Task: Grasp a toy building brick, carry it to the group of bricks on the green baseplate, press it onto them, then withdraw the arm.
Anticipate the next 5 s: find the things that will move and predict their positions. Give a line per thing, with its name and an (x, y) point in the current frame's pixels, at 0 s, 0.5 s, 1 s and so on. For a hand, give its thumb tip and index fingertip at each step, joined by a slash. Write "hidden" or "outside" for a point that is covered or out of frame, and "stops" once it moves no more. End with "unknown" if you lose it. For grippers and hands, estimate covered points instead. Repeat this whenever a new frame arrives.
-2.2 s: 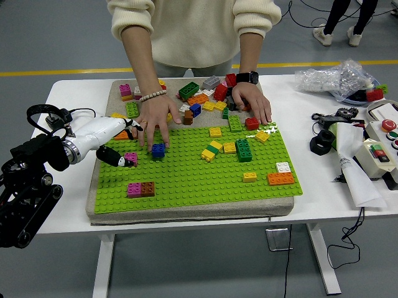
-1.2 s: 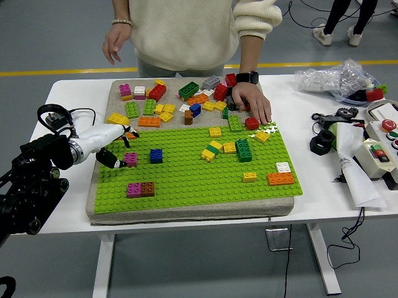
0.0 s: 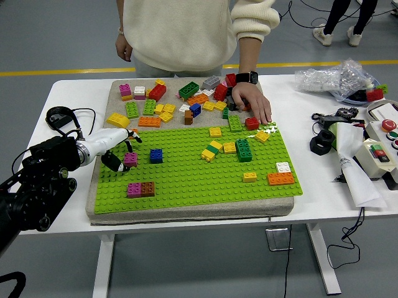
pink square toy brick: (131, 160) (131, 160) (131, 159) (131, 156) (129, 150) (129, 153) (129, 176) (134, 183) stops
white and black robot hand: (129, 169)/(131, 152) (130, 167)/(130, 152) (132, 165)/(129, 151) (132, 161)/(129, 148) (130, 156)/(127, 143) (130, 160)/(126, 145) (129, 183)/(127, 168) (133, 190)/(132, 175) stops

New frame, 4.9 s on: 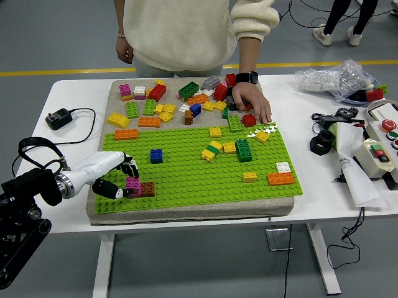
white and black robot hand: (132, 191)/(131, 176) (134, 192)/(131, 177) (134, 192)/(131, 178) (133, 192)/(129, 178) (132, 194)/(129, 179) (132, 194)/(129, 179) (133, 195)/(128, 179) (132, 194)/(127, 178) (130, 191)/(126, 179) (127, 192)/(124, 179) (124, 194)/(121, 180)
human hand, with bracelet on the left: (131, 61)/(131, 64) (131, 60)/(131, 63) (131, 60)/(131, 63) (131, 60)/(131, 63) (131, 61)/(131, 63) (131, 61)/(131, 64) (124, 70)/(121, 73) (123, 79)/(112, 78) (101, 74)/(91, 70) (108, 81)/(101, 83) (127, 101)/(119, 110)

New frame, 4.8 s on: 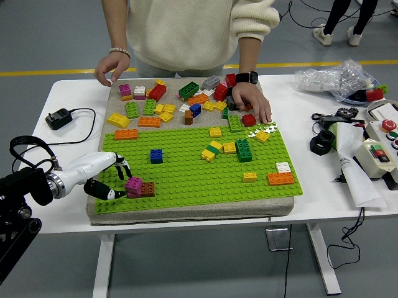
white and black robot hand: (126, 193)/(122, 179) (122, 194)/(119, 180) (121, 188)/(118, 173) (124, 191)/(123, 175) (126, 191)/(126, 168) (129, 196)/(129, 170) (128, 200)/(129, 173) (127, 203)/(128, 175) stops
human hand, with bracelet on the left: (113, 81)/(109, 86) (147, 132)/(132, 147) (150, 145)/(134, 165) (129, 81)/(122, 94) (120, 59)/(118, 63) (124, 58)/(124, 61) (125, 59)/(127, 61) stops

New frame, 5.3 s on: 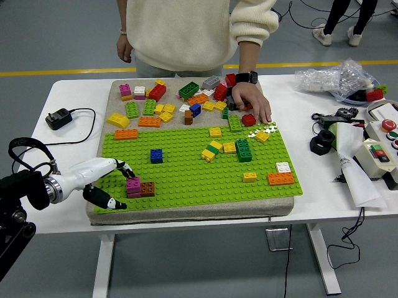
white and black robot hand: (127, 206)/(127, 178) (128, 204)/(129, 175) (129, 206)/(129, 177) (129, 203)/(129, 174) (130, 199)/(128, 171) (138, 201)/(133, 174) (146, 203)/(138, 178) (142, 205)/(134, 181) (140, 208)/(131, 183) (141, 210)/(133, 185) (142, 211)/(134, 186)

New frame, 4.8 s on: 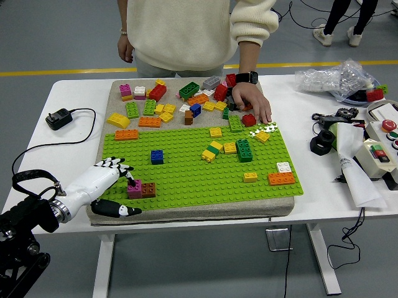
blue square toy brick: (157, 157) (157, 158) (157, 157) (156, 156) (144, 163) (140, 163) (132, 161) stops
white and black robot hand: (142, 211)/(134, 186) (142, 211)/(134, 186) (140, 203)/(132, 179) (139, 182)/(131, 157) (134, 167)/(130, 139) (130, 148)/(129, 135) (123, 139)/(124, 137) (124, 144)/(123, 134) (131, 160)/(133, 143) (133, 164)/(139, 140) (132, 168)/(138, 144)
human hand, with bracelet on the left: (128, 60)/(131, 63) (124, 61)/(124, 65) (144, 84)/(140, 92) (171, 127)/(162, 144) (166, 143)/(153, 161) (162, 143)/(149, 161) (163, 129)/(152, 146) (206, 72)/(205, 86) (262, 13)/(268, 21) outside (117, 57)/(111, 60)
human hand, with watch on the right: (241, 109)/(257, 119) (242, 110)/(257, 120) (241, 109)/(257, 119) (241, 109)/(257, 119) (241, 109)/(257, 119) (241, 109)/(257, 119) (241, 107)/(257, 118) (240, 100)/(261, 117) (263, 89)/(286, 107) (278, 66)/(292, 70) (264, 74)/(282, 73)

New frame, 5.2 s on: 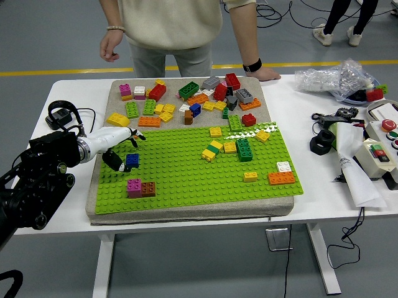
blue square toy brick: (132, 161) (132, 160) (132, 160) (133, 160) (134, 159) (135, 155) (140, 154) (149, 163) (153, 176) (153, 181) (150, 183)
white and black robot hand: (131, 169)/(137, 147) (129, 171)/(134, 150) (129, 169)/(131, 152) (131, 167)/(131, 153) (133, 164)/(131, 152) (134, 161)/(132, 148) (139, 161)/(137, 146) (147, 171)/(146, 155) (152, 184)/(151, 168) (151, 190)/(151, 173) (149, 191)/(149, 174)
human hand, with bracelet on the left: (117, 57)/(111, 60) (103, 78)/(89, 79) (103, 81)/(86, 82) stops

